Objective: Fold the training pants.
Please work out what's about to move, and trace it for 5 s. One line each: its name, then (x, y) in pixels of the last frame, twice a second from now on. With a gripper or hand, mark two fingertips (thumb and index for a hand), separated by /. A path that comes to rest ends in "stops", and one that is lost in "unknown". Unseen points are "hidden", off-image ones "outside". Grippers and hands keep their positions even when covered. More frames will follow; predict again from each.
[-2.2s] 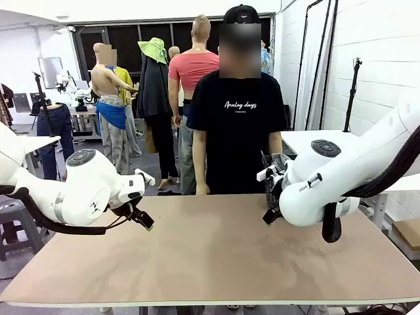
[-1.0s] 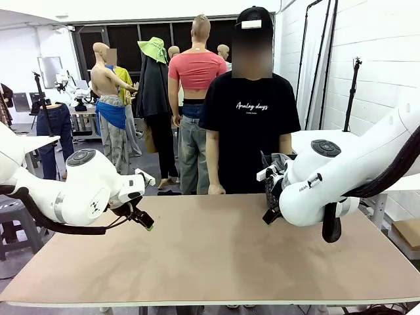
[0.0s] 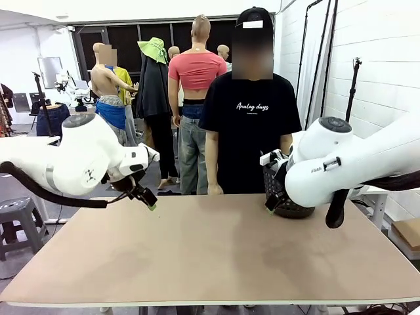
grey training pants: (292, 176) (292, 176) (292, 176) (292, 176) (292, 176) (292, 176) (292, 176) (292, 169) (273, 130) (233, 107) (215, 139)
hand on the left: (222, 194)/(219, 201) (217, 194)/(213, 201) (210, 195)/(207, 202) (220, 180)/(218, 187) (249, 141)/(251, 149) (292, 152)/(293, 161) (304, 171)/(309, 176) (298, 160)/(300, 166) (267, 117)/(269, 125) (218, 102)/(224, 108) (198, 136)/(205, 143)
hand on the right: outside outside outside outside outside outside outside outside outside (250, 126)/(248, 134) (224, 114)/(221, 116)
robot's left gripper: (154, 209)/(135, 198) (148, 192)/(128, 181) (138, 188)/(118, 178) (137, 184)/(116, 173) stops
robot's right gripper: (289, 200)/(270, 212) (292, 187)/(272, 198) (293, 174)/(273, 186) (293, 171)/(273, 183) stops

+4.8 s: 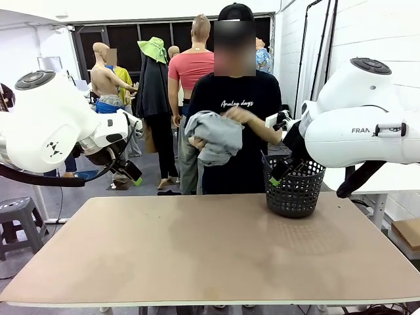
grey training pants: (215, 136) (216, 144) (217, 155) (212, 153) (213, 144) (218, 162) (223, 171) (211, 146) (199, 125) (201, 97) (206, 96)
hand on the left: (197, 134)/(205, 141) (199, 139)/(205, 146) (208, 107)/(212, 116) (202, 91)/(205, 100) (188, 83)/(191, 93) (192, 110)/(191, 118) (195, 129)/(199, 135) (165, 79)/(172, 92) (153, 28)/(161, 38) outside outside
hand on the right: (226, 115)/(223, 116) (220, 112)/(218, 117) (211, 99)/(208, 100) (219, 120)/(217, 125) (241, 114)/(236, 118) (255, 132)/(251, 139) (256, 138)/(251, 144) (249, 77)/(243, 89) (262, 18)/(255, 30) outside outside

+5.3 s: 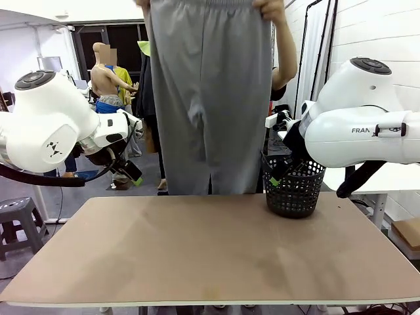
grey training pants: (209, 95) (212, 115) (215, 134) (217, 154) (219, 145) (220, 138) (214, 129) (206, 118) (209, 113) (212, 120) (213, 129)
hand on the left: (148, 0)/(150, 7) (168, 24)/(172, 29) (189, 49)/(194, 51) (210, 73)/(216, 73) (203, 70)/(209, 77) (205, 67)/(210, 76) (209, 50)/(213, 60) (207, 27)/(210, 38) (206, 20)/(210, 30) (209, 35)/(212, 44) (211, 52)/(211, 63)
hand on the right: (258, 0)/(253, 5) (248, 25)/(243, 30) (238, 49)/(232, 55) (228, 74)/(222, 81) (234, 71)/(227, 77) (237, 66)/(230, 72) (235, 104)/(229, 110) (232, 164)/(227, 171) (237, 177)/(233, 186) (242, 149)/(239, 158) (238, 92)/(233, 99)

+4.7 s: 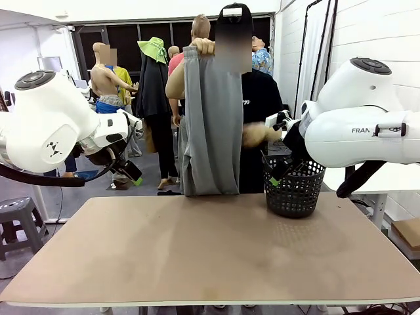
grey training pants: (211, 125) (214, 132) (215, 136) (214, 132) (210, 137) (207, 142) (207, 145) (210, 147) (214, 150) (214, 149) (213, 153)
hand on the left: (211, 45)/(213, 54) (210, 58)/(211, 70) (201, 67)/(201, 81) (203, 56)/(203, 70) (205, 70)/(205, 83) (207, 83)/(208, 96) (211, 90)/(212, 104) (217, 91)/(218, 105) (222, 93)/(223, 107) (223, 93)/(224, 108) (220, 99)/(221, 114)
hand on the right: (243, 130)/(241, 138) (234, 66)/(228, 73) (230, 71)/(222, 75) (232, 59)/(225, 60) (241, 85)/(237, 91) (250, 111)/(249, 121) (259, 150)/(260, 160) outside outside outside outside
robot's left gripper: (138, 182)/(117, 171) (138, 182)/(117, 171) (138, 182)/(117, 171) (138, 182)/(117, 171) (138, 182)/(117, 171) (138, 182)/(117, 171) (138, 182)/(117, 171) (138, 182)/(117, 171) (138, 182)/(117, 171) (138, 184)/(118, 171) (125, 192)/(115, 173)
robot's right gripper: (295, 170)/(274, 183) (295, 170)/(274, 183) (295, 170)/(274, 183) (295, 170)/(274, 183) (295, 170)/(274, 183) (295, 170)/(274, 183) (295, 170)/(274, 183) (295, 170)/(274, 183) (295, 170)/(274, 183) (295, 170)/(276, 184) (298, 169)/(290, 188)

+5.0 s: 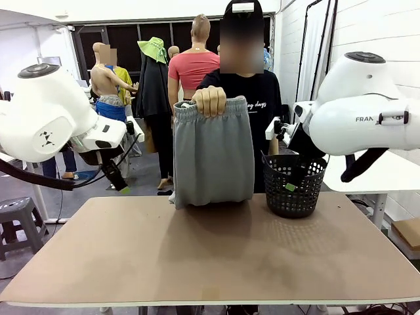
hand on the left: (220, 99)/(221, 114) (220, 100)/(222, 115) (222, 101)/(223, 117) (224, 102)/(224, 117) (225, 103)/(226, 118) (227, 104)/(227, 119) (229, 104)/(230, 119) stops
robot's left gripper: (125, 192)/(115, 173) (118, 195)/(116, 174) (118, 194)/(119, 172) (138, 185)/(140, 164) (153, 182)/(154, 161) (154, 180)/(155, 159) (170, 172)/(169, 151) (181, 168)/(178, 148) (189, 164)/(186, 144) (196, 159)/(193, 141) (202, 154)/(199, 138)
robot's right gripper: (298, 169)/(290, 188) (295, 167)/(294, 187) (292, 164)/(293, 184) (279, 167)/(283, 186) (269, 159)/(271, 177) (268, 157)/(268, 174) (258, 153)/(260, 169) (255, 146)/(257, 162) (248, 143)/(250, 159) (244, 142)/(247, 158) (237, 133)/(241, 149)

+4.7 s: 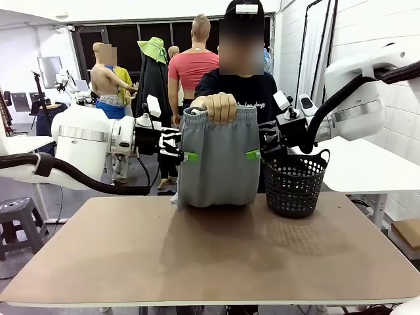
robot's left gripper: (199, 157)/(196, 140) (204, 152)/(200, 136) (206, 148)/(201, 134) (210, 148)/(206, 135) (214, 142)/(212, 134) (211, 139)/(211, 137) stops
robot's right gripper: (242, 139)/(245, 155) (235, 132)/(239, 148) (231, 133)/(237, 147) (228, 132)/(233, 145) (224, 138)/(226, 144) (225, 139)/(226, 140) (225, 142)/(226, 142) stops

